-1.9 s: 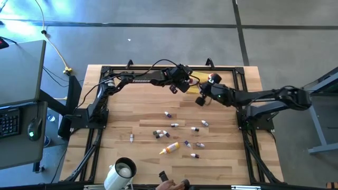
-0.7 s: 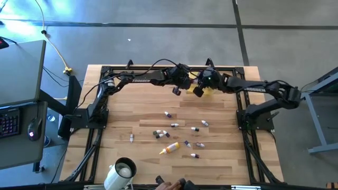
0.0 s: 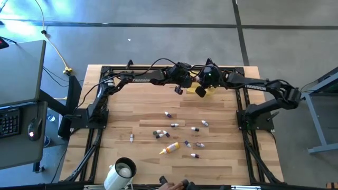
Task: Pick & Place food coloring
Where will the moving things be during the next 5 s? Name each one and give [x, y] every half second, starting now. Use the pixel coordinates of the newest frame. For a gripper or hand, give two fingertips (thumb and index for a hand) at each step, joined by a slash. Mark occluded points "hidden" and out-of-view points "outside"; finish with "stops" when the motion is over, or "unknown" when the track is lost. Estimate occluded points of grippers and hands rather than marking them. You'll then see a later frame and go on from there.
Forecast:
human hand: [183, 184]/[173, 183] [185, 186]/[176, 185] [186, 188]/[176, 187] [185, 188]/[177, 188] [181, 187]/[176, 188] [183, 187]/[179, 187] [182, 185]/[180, 181] [181, 184]/[179, 180] [182, 183]/[180, 179] outside outside
robot's left gripper: [192, 78]/[191, 81] [194, 79]/[193, 83] [195, 80]/[194, 83] [196, 80]/[194, 84] [191, 81]/[190, 85] [194, 74]/[194, 78] [191, 79]/[191, 82] [189, 79]/[188, 83] [192, 73]/[191, 79] [188, 70]/[187, 77] [169, 77]/[171, 85]
robot's right gripper: [197, 81]/[197, 81] [198, 81]/[198, 81] [198, 82]/[198, 82] [198, 82]/[198, 82] [208, 73]/[208, 73] [212, 72]/[212, 72] [211, 74]/[211, 74] [212, 76]/[212, 76] [212, 76]/[212, 76] [209, 81]/[210, 81] [199, 91]/[199, 90]

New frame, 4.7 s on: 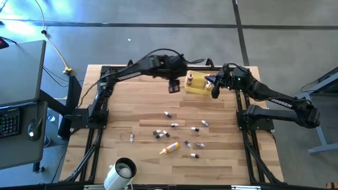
large yellow bottle: [170, 148] [170, 148] [170, 148] [170, 148] [170, 148] [171, 147] [172, 147] [173, 146] hidden hidden [192, 89]
robot's left gripper: [176, 72]/[177, 80] [170, 87]/[171, 95] [154, 85]/[158, 92] [152, 92]/[156, 99] [153, 99]/[156, 106] stops
robot's right gripper: [204, 77]/[204, 77] [194, 103]/[194, 100] [185, 122]/[184, 117] [173, 142]/[171, 136] [167, 151]/[165, 145] [168, 154]/[166, 149] [168, 150]/[167, 146] [169, 149]/[167, 145] [172, 136]/[171, 131] [185, 105]/[185, 100] [187, 85]/[189, 81]

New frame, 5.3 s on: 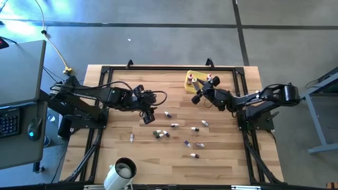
large yellow bottle: [196, 85] [196, 83] [195, 80] [195, 80] [194, 80] [193, 80] [191, 81] stops
robot's left gripper: [154, 100]/[157, 107] [156, 99]/[159, 107] [156, 99]/[159, 107] [158, 98]/[161, 106] [160, 101]/[162, 109] [160, 100]/[162, 107] [160, 100]/[161, 107] [160, 101]/[161, 109] [160, 101]/[161, 109] [163, 100]/[165, 107] [169, 89]/[173, 95]
robot's right gripper: [193, 82]/[196, 79] [192, 79]/[195, 76] [192, 78]/[196, 76] [189, 80]/[192, 77] [189, 76]/[193, 74] [188, 76]/[191, 74] [186, 77]/[190, 76] [185, 79]/[189, 78] [184, 79]/[189, 78] [182, 82]/[188, 78] [203, 94]/[208, 88]

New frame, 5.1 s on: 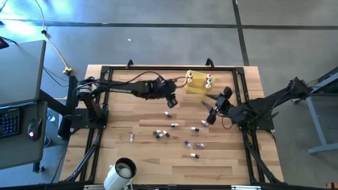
robot's left gripper: [171, 88]/[175, 94] [182, 82]/[185, 88] [186, 76]/[190, 81] [187, 75]/[190, 81] [189, 77]/[190, 80] [188, 75]/[189, 79] [194, 83]/[194, 90] [193, 85]/[193, 91] [186, 79]/[187, 86] [160, 73]/[162, 78] [152, 73]/[154, 78]
robot's right gripper: [202, 101]/[206, 95] [203, 100]/[207, 94] [202, 98]/[206, 92] [201, 98]/[205, 93] [200, 98]/[204, 93] [200, 100]/[203, 94] [200, 100]/[203, 95] [199, 100]/[203, 94] [202, 117]/[204, 111] [204, 130]/[206, 124] [205, 126]/[207, 121]

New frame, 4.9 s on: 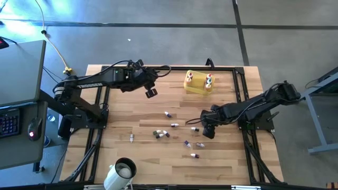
robot's left gripper: [152, 73]/[154, 78] [151, 73]/[153, 78] [151, 73]/[153, 78] [152, 74]/[154, 79] [152, 74]/[154, 79] [153, 74]/[155, 79] [153, 74]/[155, 79] [154, 82]/[156, 86] [162, 97]/[162, 101] [169, 107]/[168, 112] [171, 114]/[168, 120]
robot's right gripper: [205, 127]/[207, 121] [205, 125]/[207, 120] [197, 111]/[198, 110] [195, 79]/[196, 76] [197, 85]/[198, 82] [192, 93]/[193, 88] [193, 121]/[194, 116] [196, 134]/[196, 128] [195, 134]/[195, 128] stops

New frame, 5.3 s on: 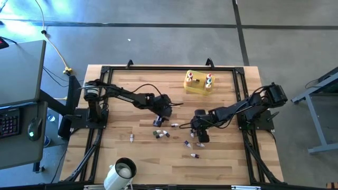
robot's left gripper: [171, 114]/[168, 120] [168, 107]/[167, 113] [163, 107]/[163, 113] [164, 106]/[165, 112] [165, 107]/[166, 113] [167, 107]/[168, 109] [193, 87]/[194, 90] [197, 75]/[198, 77] [197, 75]/[199, 80] [186, 74]/[186, 80] [170, 76]/[171, 82]
robot's right gripper: [194, 133]/[193, 127] [194, 133]/[193, 127] [194, 134]/[193, 128] [194, 134]/[193, 128] [194, 134]/[193, 128] [196, 130]/[195, 124] [201, 119]/[202, 113] [204, 113]/[206, 107] [204, 111]/[206, 104] [196, 124]/[195, 117] [192, 133]/[189, 128]

